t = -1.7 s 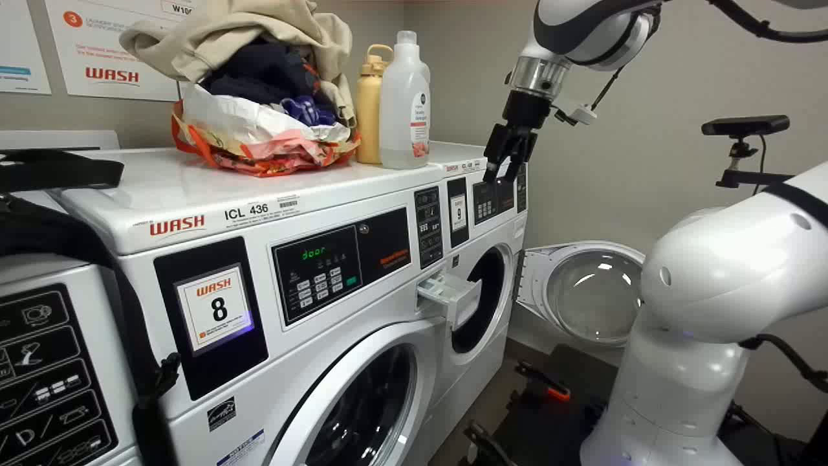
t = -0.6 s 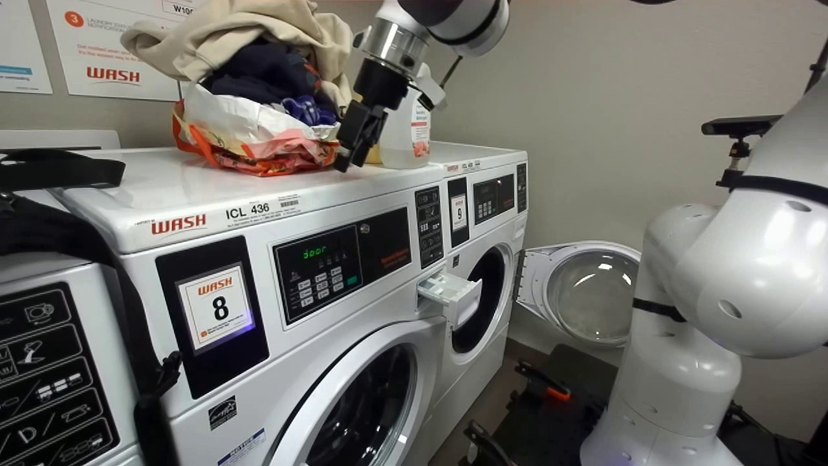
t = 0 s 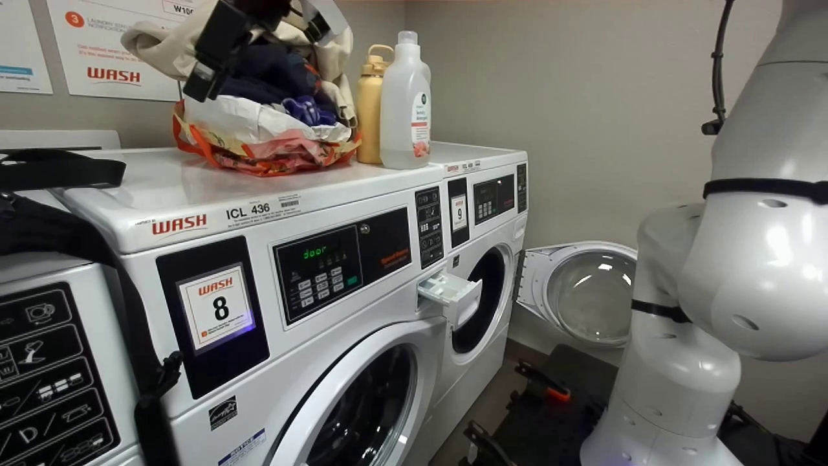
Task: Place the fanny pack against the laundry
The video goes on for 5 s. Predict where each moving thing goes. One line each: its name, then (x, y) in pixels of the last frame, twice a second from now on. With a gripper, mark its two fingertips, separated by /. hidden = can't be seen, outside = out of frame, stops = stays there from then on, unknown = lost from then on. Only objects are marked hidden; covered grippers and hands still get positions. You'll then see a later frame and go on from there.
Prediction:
black fanny pack: (15, 215) (15, 215) (15, 215) (15, 215) (15, 215) (15, 214) (12, 211) (15, 206) (21, 197) (26, 190) (26, 190)
gripper: (207, 95)/(195, 98) (36, 99)/(33, 104) outside outside outside outside outside outside (113, 139)/(108, 146) (187, 124)/(183, 133) (134, 129)/(135, 133)

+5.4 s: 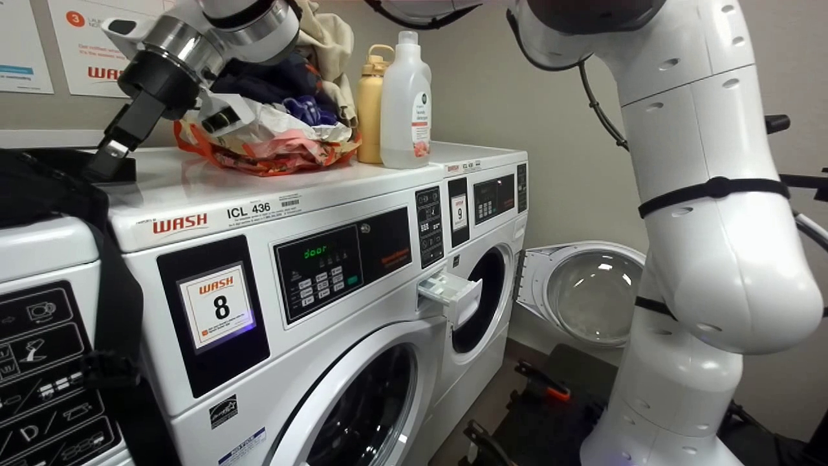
black fanny pack: (26, 190) (22, 191) (15, 193) (18, 189) (42, 169) (66, 149) (99, 138) (146, 140) (192, 142) (211, 142) (211, 142)
gripper: (89, 178)/(97, 175) (28, 192)/(37, 185) (17, 199)/(21, 197) (35, 195)/(36, 194) (112, 161)/(112, 160) (156, 118)/(154, 118) (154, 89)/(153, 91) (194, 73)/(194, 78) (254, 63)/(253, 78) (267, 58)/(266, 85) (268, 27)/(275, 45)

